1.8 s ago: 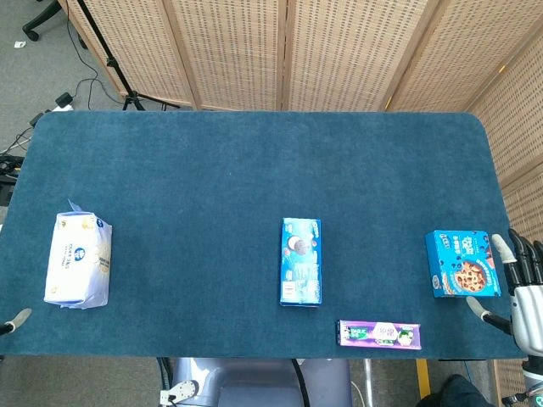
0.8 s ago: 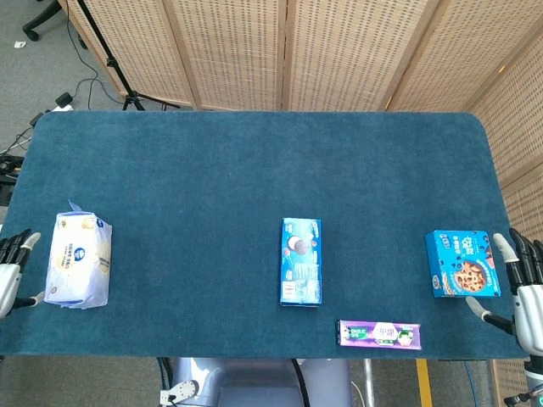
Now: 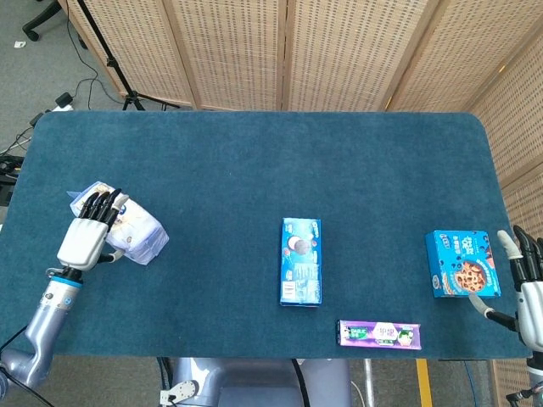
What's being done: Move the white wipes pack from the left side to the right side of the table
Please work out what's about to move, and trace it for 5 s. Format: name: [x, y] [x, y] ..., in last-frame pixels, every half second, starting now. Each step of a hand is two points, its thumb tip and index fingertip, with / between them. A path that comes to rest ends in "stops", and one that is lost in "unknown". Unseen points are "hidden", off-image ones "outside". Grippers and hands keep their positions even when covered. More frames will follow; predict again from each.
white wipes pack: [120, 223] [129, 213] [132, 209] [132, 209] [132, 209] [163, 204] [199, 199] [210, 199] stops
left robot hand: [124, 250]/[127, 197] [150, 234]/[155, 179] [124, 220]/[125, 174] [67, 221]/[71, 188] [64, 224]/[72, 196] [112, 214]/[119, 187] [151, 204]/[157, 176] [160, 201]/[158, 168] [171, 220]/[165, 172] [187, 233]/[189, 175] [199, 218]/[210, 166]
right robot hand: [470, 295]/[499, 231] [473, 291]/[503, 229] [472, 292]/[501, 229] [471, 293]/[500, 230] [473, 292]/[505, 228] [479, 290]/[511, 226] [483, 287]/[517, 224] [484, 287]/[519, 224] [483, 288]/[517, 224] stops

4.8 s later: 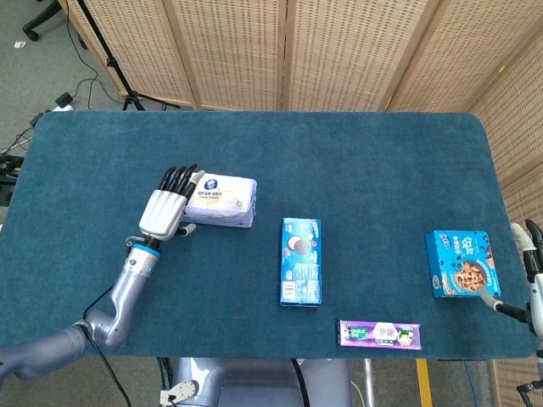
white wipes pack: [211, 199] [217, 192] [229, 183] [231, 181] [231, 181] [231, 181] [239, 182] [282, 189] [292, 192] stops
left robot hand: [194, 225]/[204, 171] [207, 209]/[219, 157] [223, 201]/[231, 148] [193, 193]/[198, 143] [122, 185]/[133, 152] [132, 183]/[141, 155] [187, 179]/[196, 154] [237, 185]/[249, 159] [224, 183]/[229, 148] [162, 188]/[137, 125] [72, 231]/[39, 168]
right robot hand: [478, 287]/[512, 224] [482, 282]/[516, 220] [483, 280]/[517, 217] [478, 283]/[511, 220] [473, 284]/[504, 220] [475, 282]/[507, 218] [477, 281]/[509, 217] [478, 280]/[510, 217] [478, 280]/[509, 217] [464, 278]/[487, 214] [400, 244]/[389, 180]

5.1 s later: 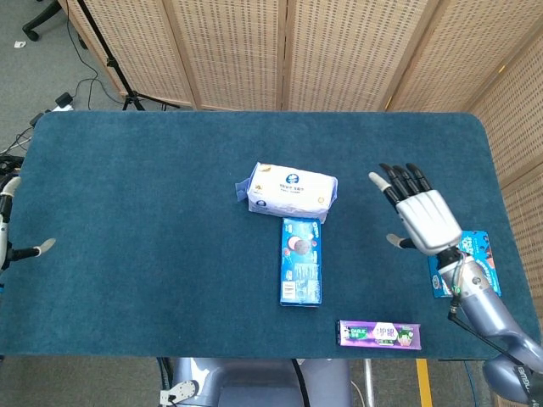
white wipes pack: [292, 192] [292, 192] [292, 192] [292, 192] [298, 192] [327, 192] [354, 195] [372, 201] [380, 213] [384, 224] [387, 242]
left robot hand: [54, 240]/[19, 177] [43, 259]/[5, 199] [48, 262]/[14, 200] [51, 261]/[18, 199] [54, 261]/[24, 200] [59, 263]/[32, 201] [63, 265]/[37, 202] [66, 266]/[42, 203] [70, 267]/[48, 204] [71, 268]/[50, 205] [73, 269]/[53, 206]
right robot hand: [388, 237]/[370, 174] [313, 208]/[293, 180] [247, 187]/[238, 165] [238, 187]/[224, 178] [251, 185]/[249, 168] [282, 181]/[285, 158] [324, 167]/[330, 145] [362, 162]/[370, 141] [376, 170]/[377, 156] [379, 180]/[381, 167] [380, 196]/[383, 181]

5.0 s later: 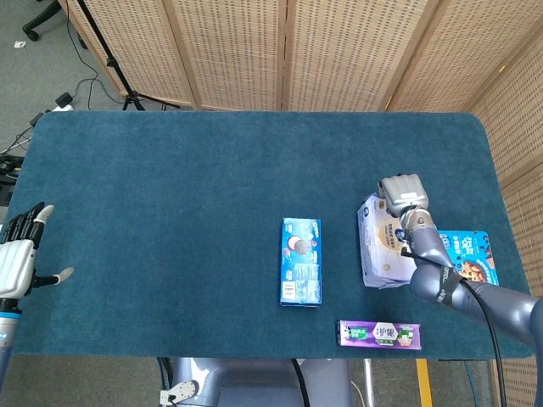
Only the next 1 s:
white wipes pack: [387, 242] [391, 261] [395, 275]
right robot hand: [380, 196]/[383, 181] [384, 214]/[384, 200] [384, 227]/[384, 211]

